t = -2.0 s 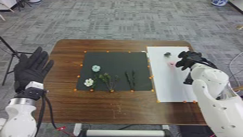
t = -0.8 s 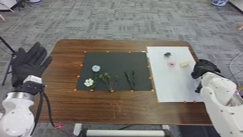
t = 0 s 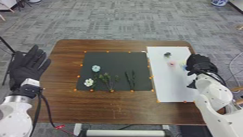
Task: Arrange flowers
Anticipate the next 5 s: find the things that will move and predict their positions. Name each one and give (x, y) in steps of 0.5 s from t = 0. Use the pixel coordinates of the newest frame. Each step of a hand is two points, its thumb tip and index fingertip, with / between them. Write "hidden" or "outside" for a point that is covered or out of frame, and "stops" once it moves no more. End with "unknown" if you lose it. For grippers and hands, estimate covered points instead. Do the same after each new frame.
blue flower: (185, 67) (135, 53) (112, 66) (106, 69) (101, 72) (101, 73) (102, 72) (104, 72) (105, 73) (105, 75) (105, 76)
left hand: (18, 52)/(36, 46) (16, 58)/(33, 51) (19, 58)/(36, 52) (22, 60)/(39, 54) (25, 61)/(42, 55) (26, 62)/(43, 56) (26, 63)/(43, 57) (25, 63)/(42, 57) (25, 64)/(42, 57) (25, 64)/(42, 58) (25, 61)/(42, 55)
right hand: (186, 69)/(187, 64) (137, 54)/(136, 50) (115, 67)/(112, 62) (108, 71)/(105, 64) (103, 73)/(100, 66) (104, 73)/(100, 66) (105, 73)/(101, 66) (106, 74)/(104, 66) (107, 75)/(104, 67) (107, 75)/(104, 66) (126, 68)/(124, 58)

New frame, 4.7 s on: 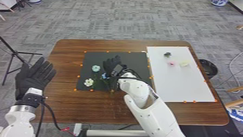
pink flower: (172, 64) hidden hidden (173, 64) (173, 67) (159, 59) (131, 60) (118, 68) (116, 74) hidden hidden
left hand: (25, 64)/(43, 58) (25, 59)/(42, 53) (25, 53)/(42, 47) (26, 49)/(42, 43) (27, 48)/(44, 42) (27, 50)/(44, 44) (30, 50)/(46, 45) (33, 49)/(49, 45) (34, 49)/(50, 44) (33, 50)/(50, 45) (31, 51)/(48, 45)
right hand: (107, 75)/(104, 65) (138, 63)/(137, 53) (162, 60)/(162, 51) (172, 68)/(172, 60) (174, 70)/(173, 65) (159, 62)/(159, 57) (133, 62)/(131, 57) (120, 70)/(117, 64) (117, 76)/(115, 70) (115, 78)/(114, 69) (128, 65)/(128, 55)

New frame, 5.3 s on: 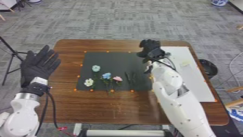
large cream flower: (185, 64) (185, 64) (185, 64) (183, 66) (180, 61) (152, 55) (137, 62) (133, 68) (132, 70) stops
left hand: (30, 51)/(47, 46) (29, 51)/(46, 46) (25, 53)/(43, 46) (25, 55)/(43, 48) (25, 55)/(43, 48) (28, 56)/(45, 49) (31, 57)/(48, 51) (31, 58)/(48, 52) (29, 59)/(46, 53) stops
right hand: (137, 54)/(140, 46) (185, 52)/(188, 42) (186, 64)/(187, 57) (185, 68)/(185, 62) (182, 63)/(182, 57) (155, 57)/(153, 51) (141, 64)/(137, 57) (138, 70)/(132, 62) (136, 69)/(131, 61) (141, 62)/(138, 53) (160, 54)/(157, 43)

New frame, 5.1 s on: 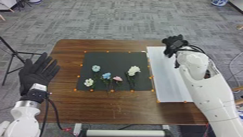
dark blue-grey flower: hidden hidden hidden hidden hidden (168, 61) (168, 61) (168, 60) (162, 63) (152, 68) (141, 73)
left hand: (28, 59)/(45, 53) (31, 58)/(48, 51) (32, 57)/(49, 51) (32, 57)/(49, 51) (33, 57)/(50, 51) (33, 57)/(50, 51) (33, 57)/(50, 51) (33, 57)/(50, 51) (32, 57)/(49, 51) (31, 57)/(48, 51) (30, 57)/(47, 50)
right hand: (166, 53)/(162, 41) (164, 61)/(160, 53) (167, 61)/(166, 55) (168, 62)/(168, 56) (169, 62)/(170, 57) (170, 62)/(170, 57) (169, 62)/(169, 57) (168, 61)/(168, 56) (162, 64)/(161, 59) (152, 69)/(151, 63) (142, 74)/(140, 68)

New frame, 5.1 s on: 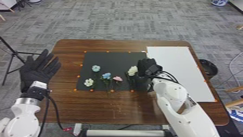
left hand: (30, 57)/(46, 50) (27, 57)/(44, 50) (25, 58)/(42, 51) (25, 58)/(42, 51) (28, 57)/(44, 50) (30, 57)/(46, 51) (29, 58)/(46, 52) (27, 58)/(44, 51) (25, 57)/(42, 51) (21, 57)/(38, 50) (12, 56)/(29, 49)
right hand: (140, 75)/(138, 68) (140, 76)/(139, 68) (129, 82)/(125, 75) (114, 93)/(109, 89) (108, 102)/(105, 97) (109, 99)/(106, 92) (109, 98)/(107, 90) (113, 88)/(111, 79) (119, 71)/(118, 63) (133, 56)/(131, 47) (160, 42)/(154, 33)

